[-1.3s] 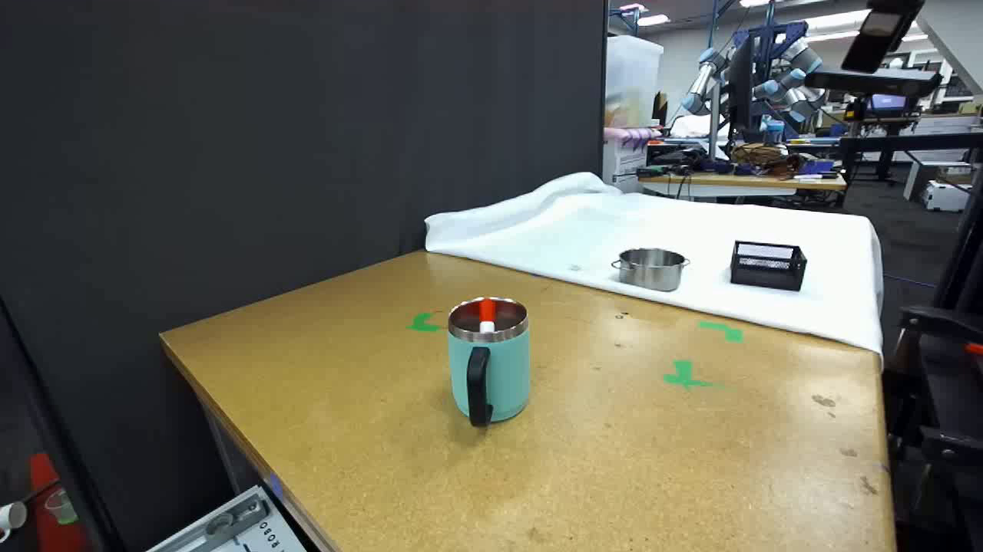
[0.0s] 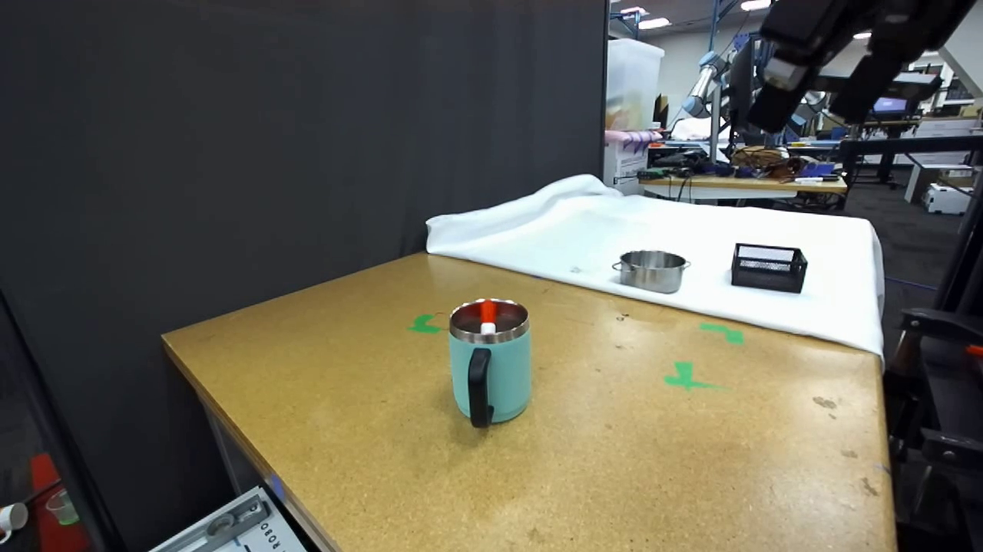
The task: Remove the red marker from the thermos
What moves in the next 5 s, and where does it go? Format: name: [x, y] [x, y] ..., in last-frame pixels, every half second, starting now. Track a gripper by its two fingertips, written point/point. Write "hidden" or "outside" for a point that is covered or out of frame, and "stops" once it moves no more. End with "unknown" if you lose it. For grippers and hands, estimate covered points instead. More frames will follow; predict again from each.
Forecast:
gripper: [832, 105]/[760, 115] [724, 130]/[624, 134] [657, 165]/[559, 172] [658, 164]/[559, 170] [668, 187]/[568, 187] [625, 194]/[528, 187] [544, 283]/[447, 282] [477, 313]/[384, 305] [485, 253]/[398, 250] [508, 260]/[427, 266] [507, 260]/[426, 266]

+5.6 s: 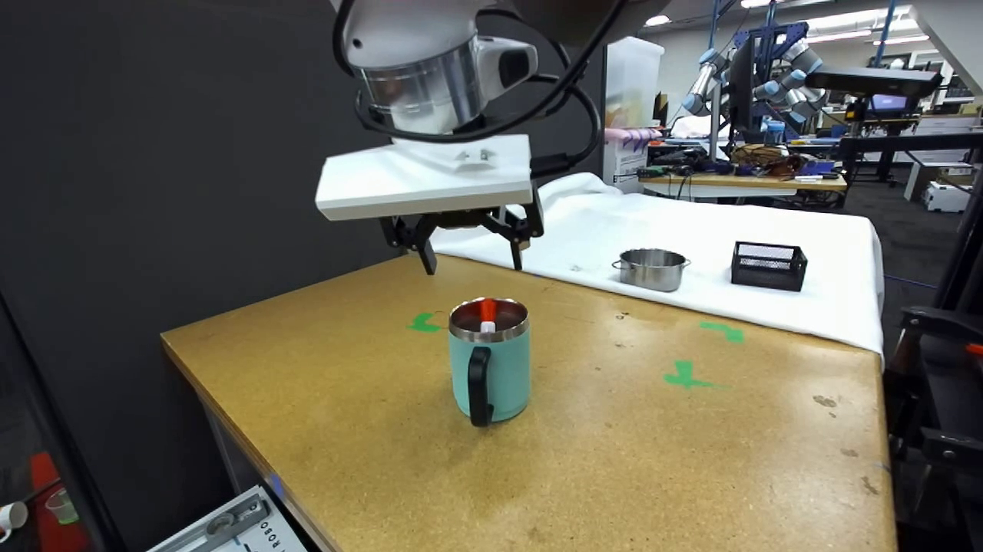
gripper: [514, 262]/[436, 268] [530, 283]/[475, 289] [525, 290]/[468, 295] [514, 296]/[462, 301] [514, 296]/[462, 301] [516, 297]/[461, 302] [520, 291]/[451, 296] [499, 252]/[420, 252] [499, 254]/[421, 255] [500, 255]/[421, 256] [500, 266]/[421, 268]

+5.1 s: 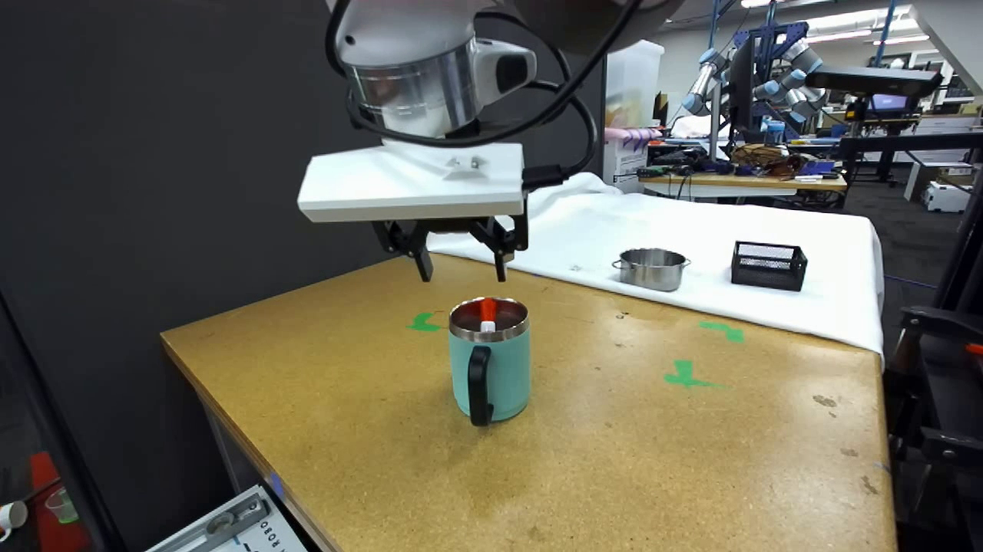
red and white marker: [487, 350] [487, 350] [490, 349] [498, 348] [498, 348] [498, 348] [498, 348] [499, 343] [503, 314] [489, 275] [475, 235]
teal thermos mug with black handle: [490, 360] [490, 360] [491, 360] [495, 359] [495, 359] [495, 359] [495, 359] [497, 353] [506, 328] [500, 331] [493, 334]
gripper: [499, 273]/[430, 274] [511, 282]/[456, 285] [522, 303]/[481, 307] [524, 308]/[474, 312] [523, 312]/[476, 316] [515, 315]/[485, 317] [500, 317]/[500, 317] [523, 317]/[493, 319] [517, 303]/[497, 304] [498, 298]/[485, 298] [478, 254]/[464, 253]

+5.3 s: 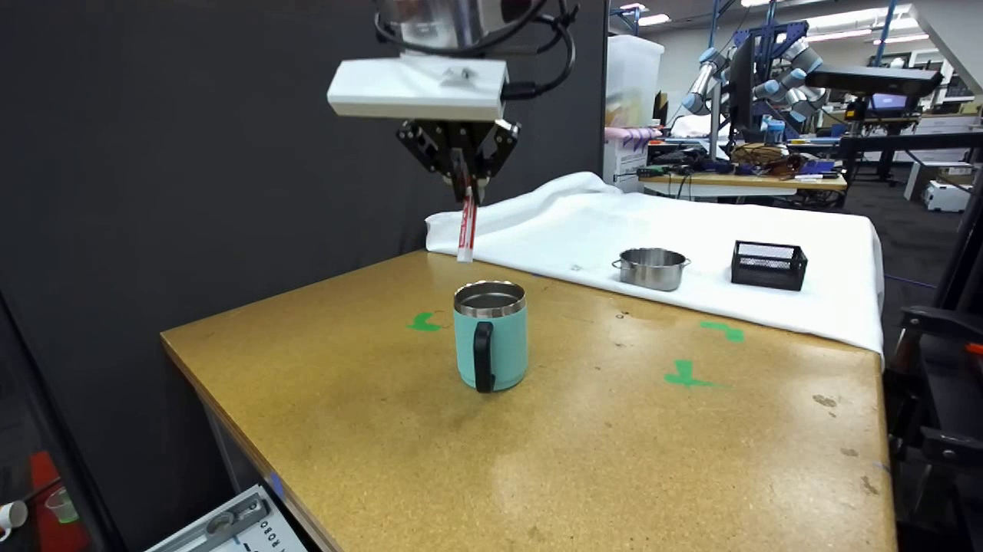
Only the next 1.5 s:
red and white marker: [467, 215] [528, 162] [590, 267] [594, 340]
gripper: [477, 199]/[463, 198] [538, 144]/[526, 144] [600, 255]/[588, 256] [609, 325]/[595, 324]

